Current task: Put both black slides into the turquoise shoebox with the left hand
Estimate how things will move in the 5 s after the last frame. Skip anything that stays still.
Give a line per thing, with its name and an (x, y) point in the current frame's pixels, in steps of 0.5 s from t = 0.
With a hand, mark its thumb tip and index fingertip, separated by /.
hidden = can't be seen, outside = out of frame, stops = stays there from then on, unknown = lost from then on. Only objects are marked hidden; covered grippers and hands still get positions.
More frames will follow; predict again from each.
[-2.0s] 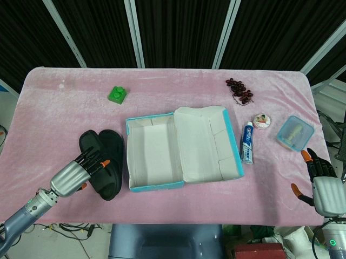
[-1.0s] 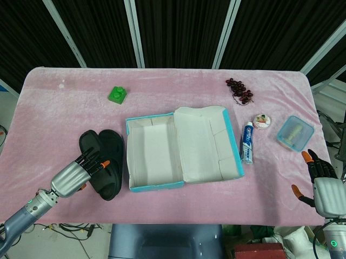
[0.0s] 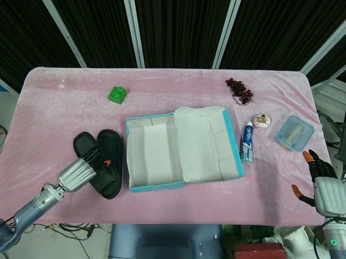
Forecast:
black slide sandal: (96, 165) (94, 160) (89, 153) (110, 137) (137, 135) (157, 142) (165, 146) (168, 145) stops
left robot hand: (92, 179)/(110, 161) (90, 175)/(108, 160) (85, 170)/(103, 154) (103, 155)/(122, 140) (129, 152)/(148, 137) (147, 157)/(167, 142) (155, 158)/(175, 145) (159, 158)/(178, 145) (160, 158)/(179, 146) (161, 160)/(180, 147) (162, 160)/(181, 149)

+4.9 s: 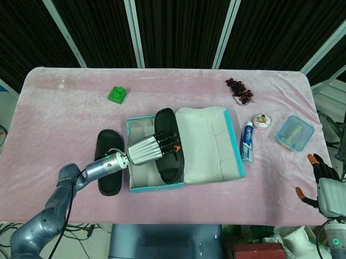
black slide sandal: (169, 146) (173, 149) (172, 153) (170, 154) stops
left robot hand: (161, 160)/(180, 148) (164, 163)/(184, 153) (163, 167)/(184, 158) (162, 168)/(181, 158) (161, 168)/(181, 158) (162, 168)/(181, 158) (162, 168)/(180, 158) (161, 167)/(181, 156) (160, 166)/(183, 154) (159, 165)/(183, 153) (155, 164)/(181, 152)

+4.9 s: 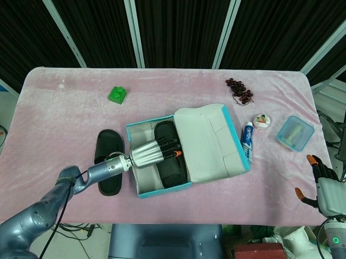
black slide sandal: (109, 162) (109, 162) (109, 162) (109, 162) (109, 162) (109, 162) (110, 162) (110, 162) (109, 159) (102, 156) (99, 152)
left robot hand: (156, 165)/(181, 153) (152, 162)/(179, 149) (140, 156)/(165, 140) (108, 161)/(134, 143) (91, 165)/(117, 147) (94, 164)/(120, 147) (100, 164)/(124, 149) (102, 164)/(124, 151) (100, 163)/(121, 150) (92, 160)/(113, 146) (86, 158)/(107, 140)

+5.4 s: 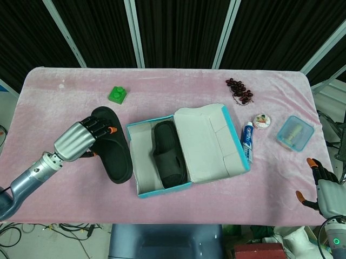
black slide sandal: (111, 145) (140, 152) (153, 154) (154, 151) (154, 156) (152, 158) (151, 159) (150, 159) (149, 159) (149, 158) (147, 157)
left robot hand: (97, 154)/(117, 130) (129, 162)/(146, 133) (142, 163)/(159, 136) (144, 159)/(160, 135) (142, 163)/(161, 142) (142, 164)/(161, 146) (141, 164)/(161, 148) (141, 164)/(160, 150) (141, 165)/(159, 151) (140, 163)/(159, 149) (138, 162)/(160, 144)

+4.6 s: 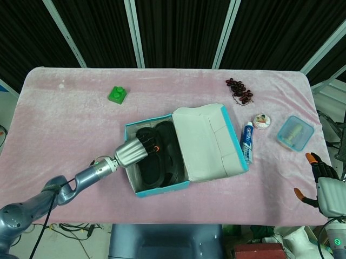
black slide sandal: (169, 154) (169, 155) (167, 155) (166, 155) (161, 155) (157, 155) (157, 155) (157, 155) (157, 155) (154, 155) (149, 154)
black slide sandal: (149, 158) (146, 157) (145, 157) (145, 156) (141, 156) (142, 155) (140, 157) (137, 159) (137, 159) (134, 160) (130, 160)
turquoise shoebox: (184, 149) (184, 149) (183, 149) (182, 149) (176, 149) (172, 148) (172, 148) (172, 148) (172, 148) (168, 148) (164, 147)
left robot hand: (139, 163)/(159, 148) (138, 161)/(161, 143) (136, 161)/(162, 142) (134, 160)/(161, 141) (128, 159)/(155, 141) (128, 160)/(153, 140) (130, 158)/(155, 137) (138, 164)/(163, 146) (139, 172)/(163, 156) (136, 176)/(158, 162) (132, 178)/(153, 166)

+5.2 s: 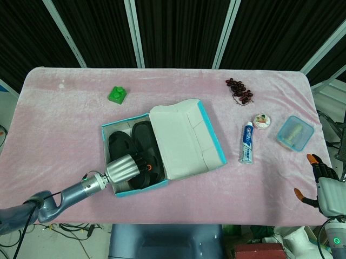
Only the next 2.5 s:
left robot hand: (131, 178)/(151, 167) (133, 176)/(155, 161) (135, 170)/(160, 148) (116, 164)/(138, 138) (73, 176)/(82, 141) (51, 187)/(49, 149)

